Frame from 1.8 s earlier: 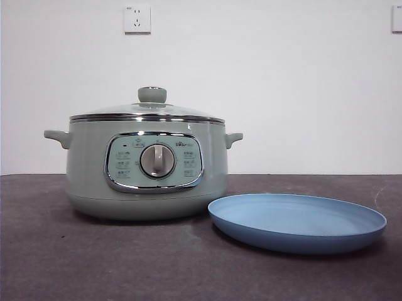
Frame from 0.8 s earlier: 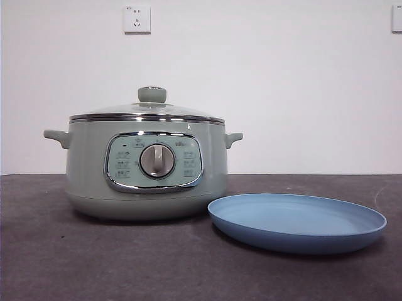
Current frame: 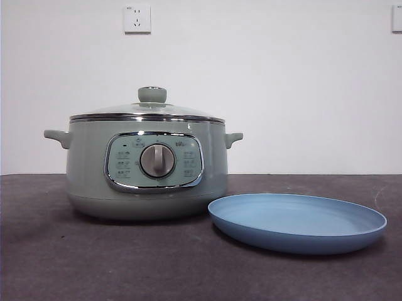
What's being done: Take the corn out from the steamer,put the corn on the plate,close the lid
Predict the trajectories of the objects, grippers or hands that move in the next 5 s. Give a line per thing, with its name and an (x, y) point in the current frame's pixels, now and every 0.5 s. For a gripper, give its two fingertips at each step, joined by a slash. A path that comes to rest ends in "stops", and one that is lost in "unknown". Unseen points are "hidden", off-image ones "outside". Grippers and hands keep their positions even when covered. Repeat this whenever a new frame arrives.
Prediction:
glass lid with knob: (148, 110) (148, 110) (148, 110) (148, 110) (148, 110) (148, 110) (148, 110) (148, 110) (148, 110) (148, 109) (145, 87)
left gripper: outside outside outside outside outside (131, 66)/(169, 51) (142, 95)/(180, 89) (144, 102)/(177, 99) (146, 102)/(172, 102) (148, 102)/(171, 101) (142, 77)/(167, 76)

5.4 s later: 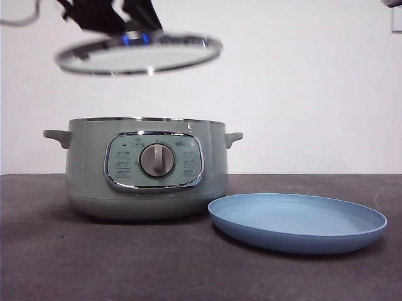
glass lid with knob: (139, 51) (79, 0) hidden hidden hidden hidden hidden hidden hidden hidden hidden
yellow corn cob: hidden hidden hidden hidden hidden hidden hidden (202, 5) (305, 33) (308, 182) (301, 212)
right gripper: outside (306, 0)/(333, 11) (214, 7)/(252, 43) (143, 49)/(188, 82) (107, 110)/(154, 128) (103, 151)/(148, 164) (120, 160)/(141, 165) (175, 17)/(198, 26) (274, 46)/(298, 51) (277, 182)/(304, 184) (270, 199)/(307, 202)

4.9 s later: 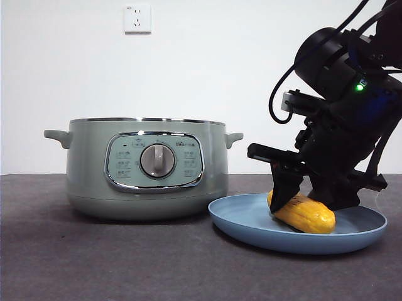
glass lid with knob: hidden hidden (123, 24) (145, 76) (147, 101) (147, 108) stops
left gripper: outside outside (114, 9)/(147, 4) (141, 64)/(167, 62) (146, 91)/(170, 91) (147, 100)/(170, 101) (147, 101)/(171, 101) (147, 102)/(171, 101) (146, 102)/(173, 102) (132, 74)/(166, 64) (117, 44)/(158, 23)
right gripper: (272, 212)/(301, 212) (264, 147)/(327, 164) (327, 9)/(396, 48) outside outside outside outside outside outside outside outside

